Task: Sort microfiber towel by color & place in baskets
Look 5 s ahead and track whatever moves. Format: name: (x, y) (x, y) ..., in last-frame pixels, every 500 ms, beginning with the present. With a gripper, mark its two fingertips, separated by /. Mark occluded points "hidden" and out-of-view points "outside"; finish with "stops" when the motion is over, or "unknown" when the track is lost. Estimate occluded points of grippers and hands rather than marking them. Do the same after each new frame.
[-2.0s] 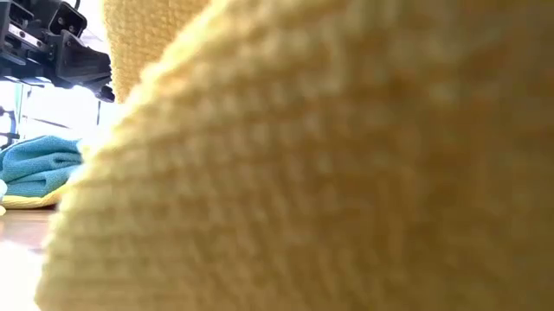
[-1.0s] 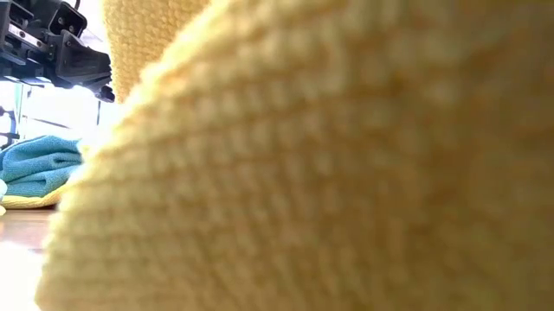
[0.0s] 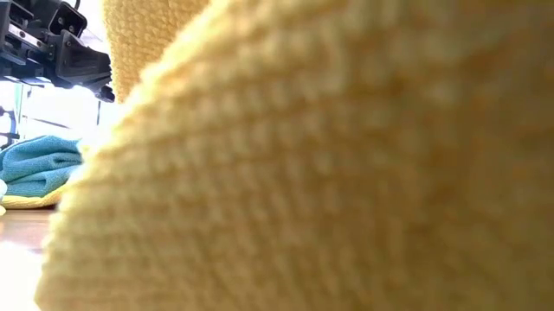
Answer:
robot's right gripper: (455, 90)/(455, 90) (455, 90)/(455, 90) (455, 90)/(455, 90) (451, 92)/(451, 92) (450, 76)/(450, 76) (402, 39)/(402, 39) (361, 15)/(361, 15) (366, 23)/(366, 23) (367, 62)/(367, 62) (341, 53)/(334, 73) (290, 72)/(282, 92)

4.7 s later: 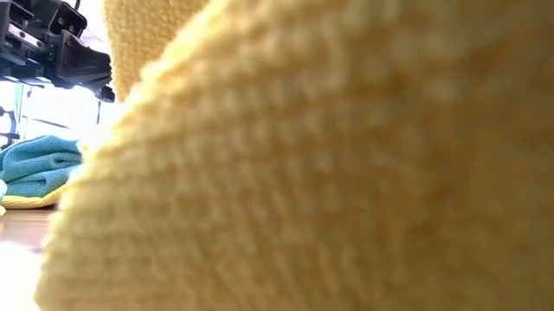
robot's left gripper: (131, 67)/(131, 67) (131, 67)/(131, 67) (131, 67)/(131, 67) (131, 67)/(131, 67) (131, 67)/(131, 67) (131, 67)/(131, 67) (131, 67)/(131, 67) (131, 67)/(131, 67) (131, 67)/(131, 67) (131, 67)/(131, 67) (147, 56)/(147, 56)
robot's right gripper: (317, 64)/(307, 86) (294, 91)/(284, 109) (310, 113)/(309, 115) outside outside (274, 57)/(274, 57) (271, 149)/(271, 149) (272, 184)/(273, 184) (258, 130)/(279, 135) (326, 101)/(341, 100) (404, 94)/(411, 97)

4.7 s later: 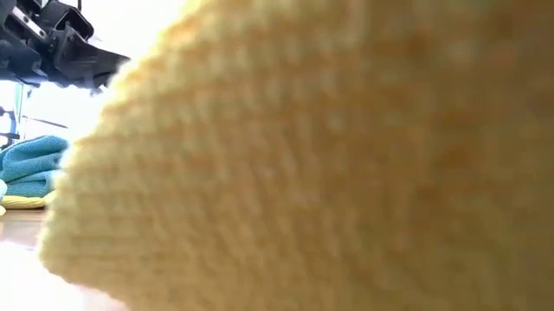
teal microfiber towel: (48, 167) (48, 167) (48, 167) (48, 167) (55, 156) (65, 138) (76, 119) hidden hidden hidden hidden
robot's left gripper: (131, 64)/(131, 64) (168, 55)/(168, 55) (145, 70)/(145, 70) (96, 125)/(99, 124) (94, 141)/(113, 141) (75, 163)/(76, 163) (115, 64)/(115, 64) outside (185, 35)/(185, 35) (194, 125)/(194, 125) (177, 151)/(184, 151)
robot's right gripper: (350, 101)/(361, 101) (433, 95)/(438, 98) (470, 109)/(472, 111) (477, 112)/(478, 113) (476, 112)/(477, 112) (481, 109)/(481, 110) (485, 107)/(485, 108) (483, 106)/(483, 108) (472, 102)/(473, 103) (462, 103)/(465, 104) (454, 106)/(457, 108)

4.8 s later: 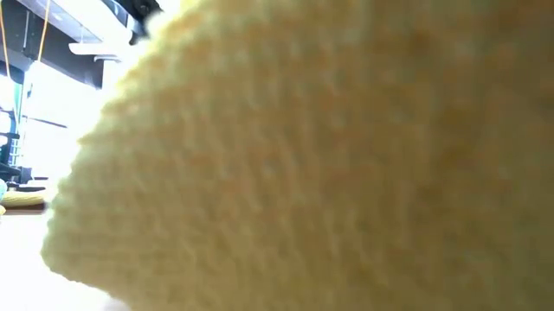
robot's left gripper: (183, 145)/(186, 145) (179, 172)/(188, 172) (183, 187)/(192, 187) (179, 141)/(189, 140) (182, 132)/(192, 131) (182, 76)/(192, 70) (187, 55)/(189, 51) (165, 36)/(166, 34) (148, 48)/(148, 48) (144, 44)/(144, 44) (144, 44)/(144, 44)
robot's right gripper: (456, 105)/(459, 106) (451, 108)/(455, 109) (451, 108)/(454, 109) (451, 109)/(454, 110) (459, 113)/(461, 114) (489, 150)/(492, 150) (492, 145)/(495, 145) (483, 150)/(504, 153) (467, 185)/(495, 185) (478, 173)/(481, 173) (437, 31)/(437, 31)

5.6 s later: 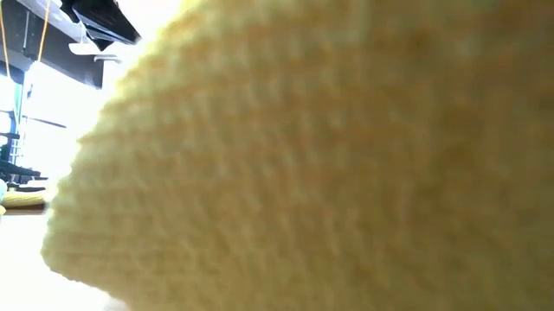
robot's left gripper: (144, 44)/(144, 44) (144, 44)/(144, 44) (143, 43)/(143, 43) (143, 43)/(143, 43) (143, 43)/(143, 43) (143, 43)/(143, 43) (159, 24)/(159, 22) (186, 32)/(189, 25) (62, 71)/(70, 67) outside outside
robot's right gripper: (303, 24)/(303, 25) (293, 133)/(294, 133) (285, 179)/(300, 182) (276, 196)/(303, 204) (282, 115)/(308, 121) (341, 104)/(361, 103) (435, 97)/(449, 101) (500, 114)/(511, 117) (498, 122)/(503, 121) stops

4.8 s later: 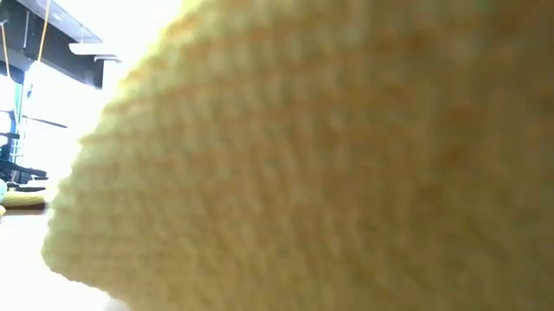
light blue microfiber towel: (2, 190) (4, 192) (8, 198) (6, 192) (6, 192) (6, 192) (8, 173) (55, 98) hidden hidden hidden
robot's left gripper: outside outside outside (36, 23)/(36, 23) outside outside outside outside outside (189, 49)/(189, 49) (164, 91)/(164, 91)
robot's right gripper: (498, 121)/(501, 118) (497, 121)/(501, 118) (493, 119)/(496, 117) (492, 119)/(495, 117) (489, 118)/(492, 116) (486, 118)/(489, 116) (486, 118)/(488, 116) (479, 116)/(482, 114) (456, 105)/(460, 103) (448, 108)/(455, 108) (441, 112)/(450, 112)

